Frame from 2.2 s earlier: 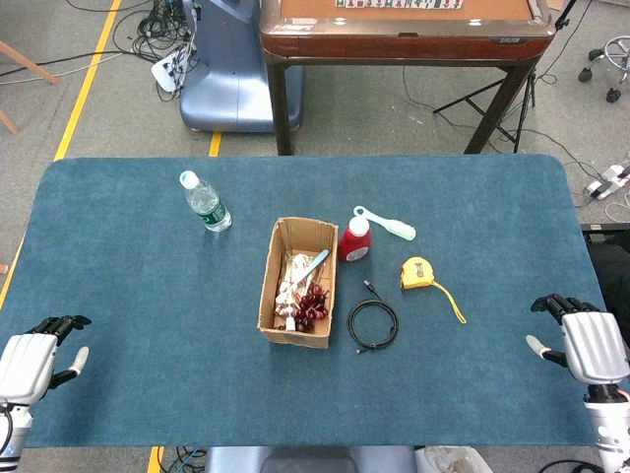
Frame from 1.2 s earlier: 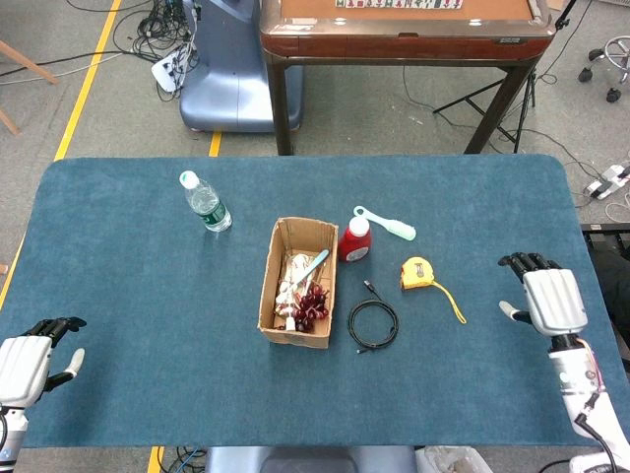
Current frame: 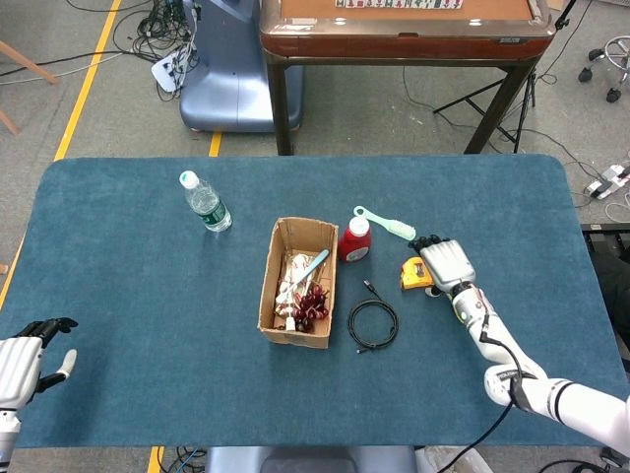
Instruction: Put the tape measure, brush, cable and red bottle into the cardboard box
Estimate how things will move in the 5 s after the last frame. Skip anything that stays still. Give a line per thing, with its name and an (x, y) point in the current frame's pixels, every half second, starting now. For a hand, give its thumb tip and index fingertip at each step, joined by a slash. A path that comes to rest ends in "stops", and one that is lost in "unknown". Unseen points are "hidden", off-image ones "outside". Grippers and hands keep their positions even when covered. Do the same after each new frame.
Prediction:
yellow tape measure: (417, 273) (417, 275) (416, 276) (406, 270) (392, 259) (328, 262) (293, 273) (303, 264) (312, 259) stops
right robot hand: (427, 290)/(409, 246) (417, 293)/(401, 253) (413, 292)/(401, 260) (404, 286)/(392, 256) (393, 277)/(377, 243) (335, 282)/(308, 243) (304, 293)/(263, 244) (317, 280)/(278, 224) (372, 248)/(346, 183) (435, 211)/(422, 164) (451, 206)/(441, 180)

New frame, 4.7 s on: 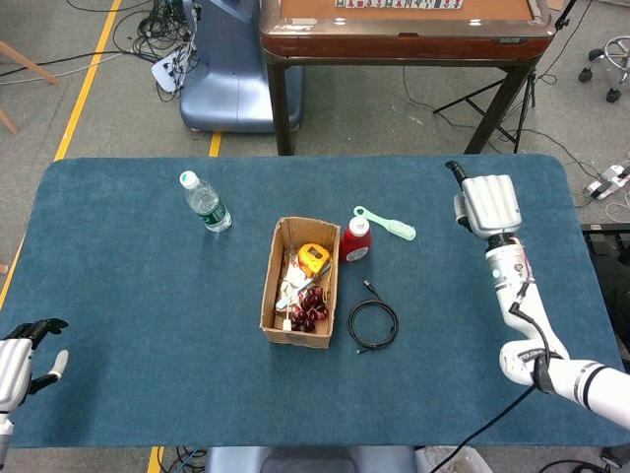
light green brush: (387, 224) (387, 224) (387, 224) (387, 224) (388, 225) (391, 233) (394, 246) (395, 249) (395, 251) (403, 262) (422, 285)
right robot hand: (458, 198)/(448, 165) (447, 211)/(437, 190) (413, 223)/(404, 206) (401, 228)/(392, 212) (397, 232)/(390, 217) (404, 240)/(395, 225) (410, 253)/(399, 238) (407, 254)/(394, 238) (409, 260)/(395, 245) (420, 276)/(405, 260) (440, 299)/(424, 282)

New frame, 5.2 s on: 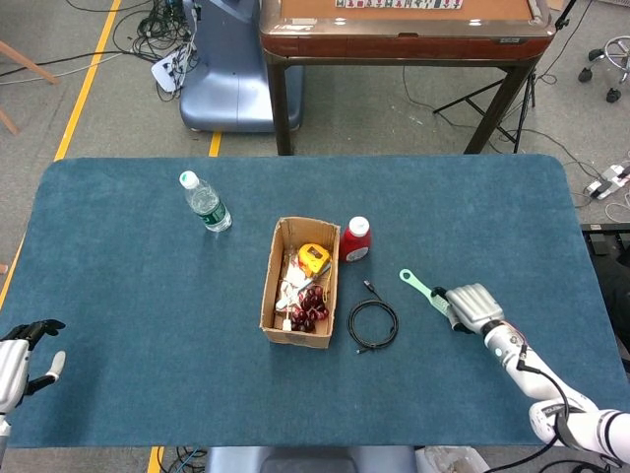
light green brush: (432, 296) (433, 297) (433, 297) (433, 295) (435, 293) (444, 289) (451, 285) stops
right robot hand: (450, 309)/(433, 293) (460, 305)/(444, 285) (458, 328)/(439, 309) (462, 336)/(443, 319) (471, 328)/(454, 310) (487, 315)/(471, 297) (493, 300)/(480, 281) (488, 287)/(477, 267) (482, 289)/(473, 265) (470, 291)/(463, 263) (456, 289)/(447, 261)

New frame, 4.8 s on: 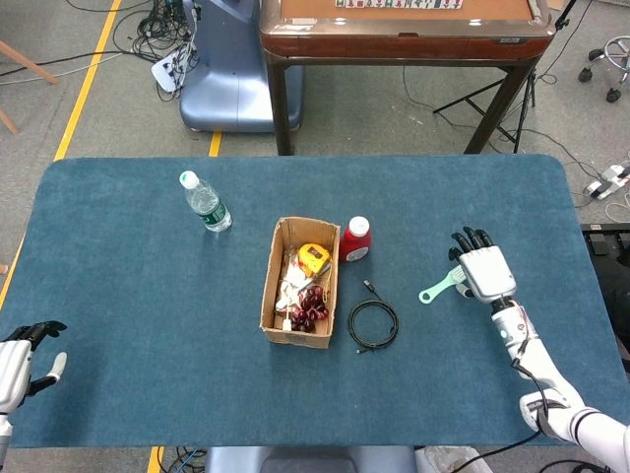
right robot hand: (458, 286)/(451, 257) (454, 293)/(441, 267) (451, 291)/(438, 268) (446, 290)/(434, 269) (447, 290)/(435, 270) (446, 289)/(434, 271) (444, 288)/(434, 271) (440, 285)/(430, 267) (435, 279)/(426, 262) stops

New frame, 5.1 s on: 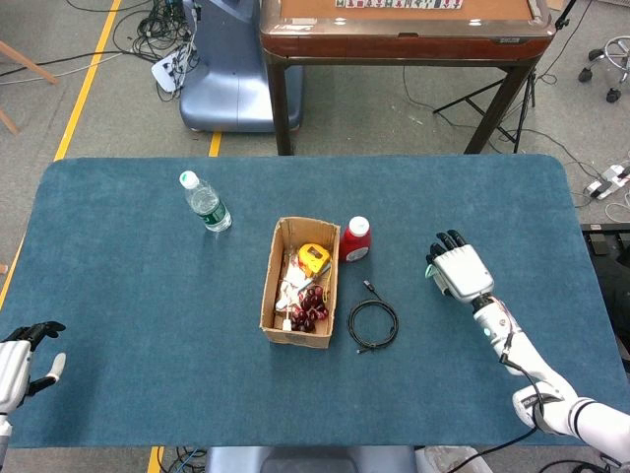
light green brush: (447, 271) (443, 268) (428, 259) (388, 250) (329, 256) (299, 267) (297, 283) (296, 290) stops
right robot hand: (435, 276)/(428, 261) (431, 273)/(424, 259) (414, 263)/(408, 249) (375, 254)/(365, 240) (320, 261)/(308, 245) (302, 269)/(285, 249) (327, 273)/(304, 247) (372, 289)/(360, 266) (396, 306)/(384, 290) (393, 323)/(381, 312) (394, 327)/(384, 318)

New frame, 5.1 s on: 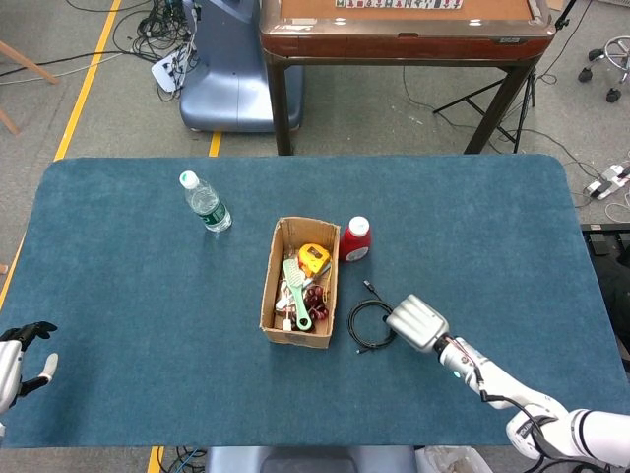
coiled black cable: (373, 322) (373, 322) (374, 323) (374, 326) (376, 324) (378, 310) (376, 318) (363, 312) (325, 288) (301, 268) (306, 270)
right robot hand: (394, 328)/(385, 319) (389, 325)/(380, 316) (388, 323)/(379, 314) (385, 320)/(376, 312) (388, 319)/(381, 312) (389, 319)/(381, 312) (384, 316)/(373, 304) (372, 306)/(359, 289) (336, 279)/(323, 261) (315, 259)/(297, 234) (329, 248)/(294, 202)

